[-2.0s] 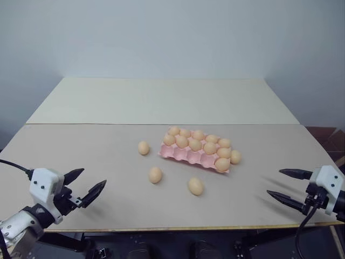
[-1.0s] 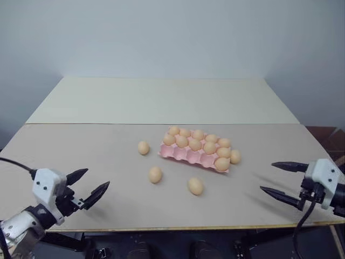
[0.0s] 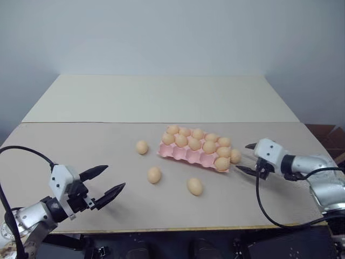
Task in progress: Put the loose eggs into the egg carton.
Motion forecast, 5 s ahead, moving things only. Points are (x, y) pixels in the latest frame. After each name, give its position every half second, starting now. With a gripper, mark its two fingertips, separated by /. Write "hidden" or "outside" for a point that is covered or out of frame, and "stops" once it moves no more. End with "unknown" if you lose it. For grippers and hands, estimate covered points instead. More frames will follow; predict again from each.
beige egg: (235, 156) (235, 153) (235, 150) (241, 149) (251, 143) (255, 137) (252, 135) (249, 136) (249, 136) (248, 136) (241, 136)
beige egg: (142, 147) (141, 147) (139, 148) (140, 147) (138, 148) (137, 148) stops
left gripper: (108, 166)/(126, 183) (110, 166)/(126, 186) (113, 167)/(126, 188) (114, 169)/(126, 192) (114, 168)/(126, 191) (113, 168)/(125, 190) (112, 167)/(124, 190) (112, 167)/(124, 189) (112, 167)/(124, 189) (112, 167)/(124, 189) (114, 166)/(126, 188)
right gripper: (245, 147)/(236, 166) (242, 149)/(235, 162) (239, 151)/(234, 158) (240, 155)/(237, 161) (248, 136)/(240, 147) (260, 133)/(250, 141) (259, 132)/(247, 141) (255, 130)/(244, 139) (252, 130)/(240, 139) (250, 130)/(240, 138) (243, 131)/(235, 138)

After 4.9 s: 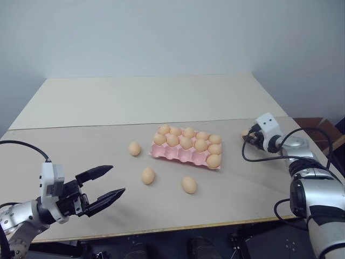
beige egg: (249, 135) (216, 141) (207, 152) (203, 159) stops
beige egg: (189, 185) (190, 185) (191, 185) (192, 185) (192, 185) (192, 185) (192, 185) (191, 182) (186, 170) (188, 171) (189, 171)
left gripper: (114, 166)/(126, 188) (115, 165)/(128, 187) (115, 165)/(128, 187) (117, 165)/(129, 187) (120, 170)/(128, 195) (119, 175)/(125, 201) (119, 176)/(127, 203) (119, 176)/(127, 202) (119, 173)/(129, 198) stops
right gripper: (250, 130)/(242, 137) (220, 135)/(212, 145) (212, 140)/(202, 155) (209, 142)/(198, 162) (209, 160)/(199, 185) (210, 170)/(201, 196) (200, 173)/(191, 196) (196, 175)/(187, 193) (196, 175)/(190, 186) (197, 164)/(188, 181) (194, 162)/(183, 179)

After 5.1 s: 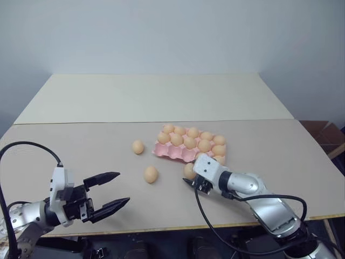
beige egg: (190, 171) (188, 173) (187, 172) (195, 156) (193, 148) (188, 154) stops
left gripper: (120, 173)/(130, 197) (120, 174)/(130, 198) (121, 173)/(131, 197) (120, 173)/(131, 197) (123, 173)/(133, 197) (119, 171)/(130, 193) (111, 160)/(125, 179) (131, 158)/(142, 177) (147, 160)/(157, 179) (154, 162)/(163, 179) (157, 164)/(163, 175)
right gripper: (193, 162)/(182, 179) (193, 166)/(182, 181) (192, 168)/(180, 178) (201, 153)/(189, 162) (199, 142)/(187, 153) (198, 141)/(186, 160) (211, 153)/(199, 178) (216, 165)/(204, 189) (220, 167)/(207, 190) (222, 166)/(208, 189) (223, 166)/(209, 188)

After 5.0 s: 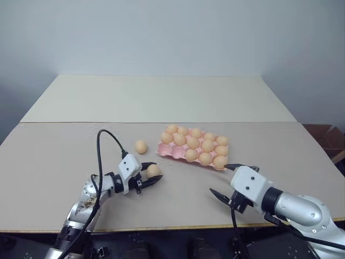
beige egg: (153, 172) (165, 156) (177, 144) (179, 150) stops
beige egg: (141, 147) (141, 146) (142, 146) (142, 146) (140, 147) (143, 146) (143, 146) (142, 145) (143, 141) (148, 131) (160, 133)
left gripper: (157, 164)/(163, 175) (168, 148)/(175, 159) (178, 137)/(186, 147) (176, 128)/(188, 146) (124, 131)/(139, 148) (118, 138)/(134, 152) (133, 134)/(148, 144) (135, 138)/(149, 146) (139, 139)/(151, 143) (145, 130)/(157, 134) (156, 128)/(168, 136)
right gripper: (223, 166)/(209, 188) (224, 167)/(209, 189) (225, 167)/(210, 188) (228, 166)/(213, 187) (229, 164)/(215, 189) (225, 165)/(213, 191) (226, 164)/(213, 189) (227, 163)/(213, 187) (228, 161)/(214, 185) (229, 161)/(214, 185) (230, 163)/(214, 186)

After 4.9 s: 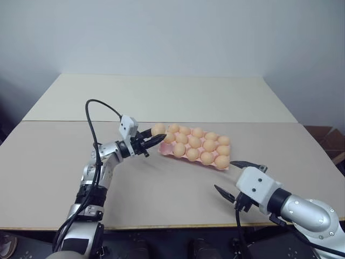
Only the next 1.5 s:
beige egg: (158, 130) (166, 147) stops
left gripper: (155, 128)/(167, 134) (162, 127)/(173, 140) (120, 144)/(127, 164) (109, 165)/(115, 192)
right gripper: (230, 162)/(214, 185) (232, 167)/(216, 189) (243, 167)/(229, 191) (254, 165)/(243, 192)

